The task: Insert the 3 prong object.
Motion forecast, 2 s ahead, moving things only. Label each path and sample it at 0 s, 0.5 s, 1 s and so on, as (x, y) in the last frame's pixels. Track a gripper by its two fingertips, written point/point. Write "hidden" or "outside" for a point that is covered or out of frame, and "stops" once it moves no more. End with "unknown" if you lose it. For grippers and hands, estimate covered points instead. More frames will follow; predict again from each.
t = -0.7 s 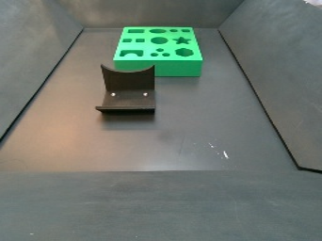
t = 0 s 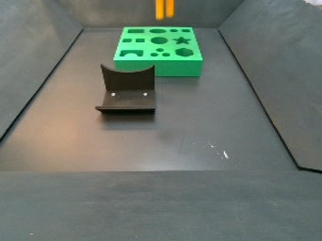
orange three-prong object: (165, 8) (159, 22) (158, 26) (156, 30) (155, 34)
robot gripper: outside (146, 22)/(173, 21) (145, 25)/(171, 26) (145, 28)/(170, 31) (144, 30)/(169, 36)

